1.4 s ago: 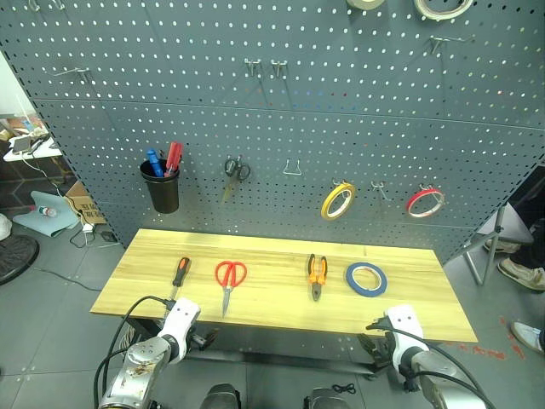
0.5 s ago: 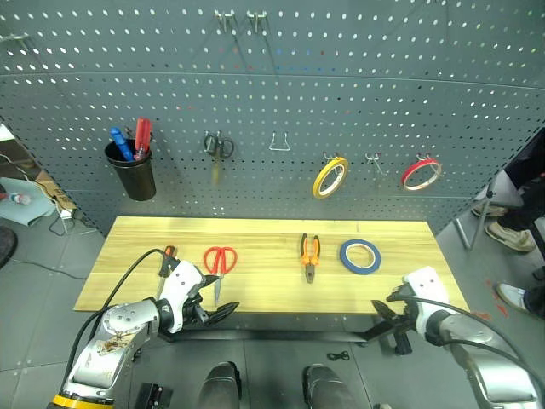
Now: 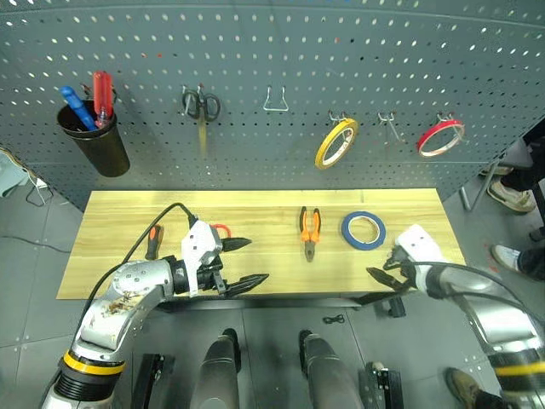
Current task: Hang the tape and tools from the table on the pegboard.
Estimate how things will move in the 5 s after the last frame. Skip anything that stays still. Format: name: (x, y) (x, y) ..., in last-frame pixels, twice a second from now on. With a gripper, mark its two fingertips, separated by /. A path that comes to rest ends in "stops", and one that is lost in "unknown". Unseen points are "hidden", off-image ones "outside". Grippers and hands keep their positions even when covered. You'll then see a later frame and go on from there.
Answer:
blue tape roll: (364, 230) (373, 228) (382, 225) (401, 213) (414, 161) (403, 144) (385, 142) (399, 138) (411, 134) stops
orange-handled pliers: (310, 233) (316, 229) (322, 225) (323, 222) (318, 233) (316, 238) (311, 237) (315, 233) (319, 231) (319, 229) (305, 223)
red-handled scissors: (215, 251) (216, 246) (217, 241) (216, 239) (217, 248) (217, 251) (213, 252) (215, 247) (218, 243) stops
black and orange screwdriver: (151, 256) (152, 249) (153, 242) (151, 238) hidden (157, 254) (153, 257) (155, 252) (158, 246) stops
left gripper: (252, 241)/(269, 274) (264, 226)/(280, 260) (275, 211)/(292, 246) (286, 193)/(303, 228) (292, 151)/(310, 180) (292, 136)/(310, 161) (266, 173)/(284, 197) (228, 224)/(246, 244) (213, 242)/(233, 260) (210, 240)/(231, 259) (209, 228)/(229, 244)
right gripper: (351, 302)/(366, 268) (361, 281)/(380, 258) (370, 260)/(394, 247) (395, 236)/(404, 233) (400, 189)/(408, 186) (383, 171)/(410, 162) (357, 206)/(389, 192) (329, 231)/(349, 218) (310, 231)/(329, 222) (307, 228)/(326, 224) (292, 224)/(313, 211)

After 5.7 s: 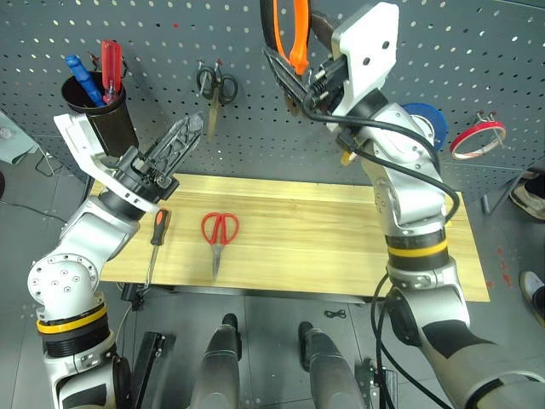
blue tape roll: (413, 132) (415, 133) (418, 135) (423, 136) (420, 135) (417, 134) (415, 130) (410, 123) (416, 123) (423, 128) (421, 128)
orange-handled pliers: (290, 47) (302, 47) (311, 60) (319, 70) (316, 68) (313, 67) (308, 63) (295, 56) (298, 55) (307, 58) (307, 59)
red-handled scissors: (219, 241) (220, 241) (222, 240) (223, 239) (223, 239) (223, 239) (220, 239) (218, 238) (225, 202) (214, 118) (210, 112)
left gripper: (192, 115)/(203, 113) (190, 110)/(202, 106) (192, 110)/(205, 106) (194, 125)/(211, 124) (202, 186)/(221, 188) (209, 248)/(232, 253) (209, 247)/(229, 252) (215, 248)/(219, 250) (214, 217)/(221, 219) (202, 151)/(210, 153) (200, 143)/(209, 147)
right gripper: (263, 48)/(310, 14) (274, 45)/(322, 14) (282, 60)/(334, 28) (289, 85)/(339, 57) (290, 162)/(320, 131) (290, 239)/(301, 204) (286, 248)/(295, 212) (285, 246)/(296, 210) (293, 199)/(308, 156) (282, 148)/(301, 101) (279, 142)/(300, 95)

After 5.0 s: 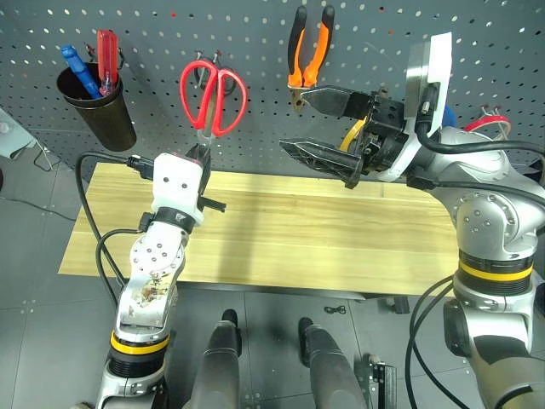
blue tape roll: (421, 128) (415, 129) (409, 130) (420, 127) (428, 124) (437, 120) hidden hidden hidden (433, 143) (423, 141)
orange-handled pliers: (307, 59) (306, 62) (305, 65) (314, 58) (318, 51) (323, 44) (330, 56) (336, 65) (342, 75) (332, 73) (324, 74)
red-handled scissors: (210, 112) (214, 110) (215, 102) (219, 94) (221, 88) (222, 82) (231, 89) (239, 95) (247, 101) (242, 101) (236, 102)
black and orange screwdriver: hidden hidden (158, 240) (161, 229) (163, 215) (164, 202) (152, 145) (145, 112) (138, 78) (141, 88) (139, 89)
left gripper: (200, 143)/(209, 147) (176, 180)/(196, 181) (145, 221)/(178, 219) (144, 211)/(169, 214) (154, 196)/(173, 199) (163, 181)/(177, 185) (139, 110)/(162, 112) (120, 59)/(153, 56) (102, 9)/(144, 0) (140, 8)/(188, 32) (238, 207)/(257, 239)
right gripper: (279, 142)/(300, 95) (269, 178)/(287, 134) (255, 223)/(270, 182) (251, 211)/(266, 170) (254, 192)/(272, 154) (257, 173)/(277, 137) (256, 108)/(284, 76) (259, 84)/(290, 55) (261, 60)/(297, 34) (300, 170)/(325, 135) (336, 254)/(360, 230)

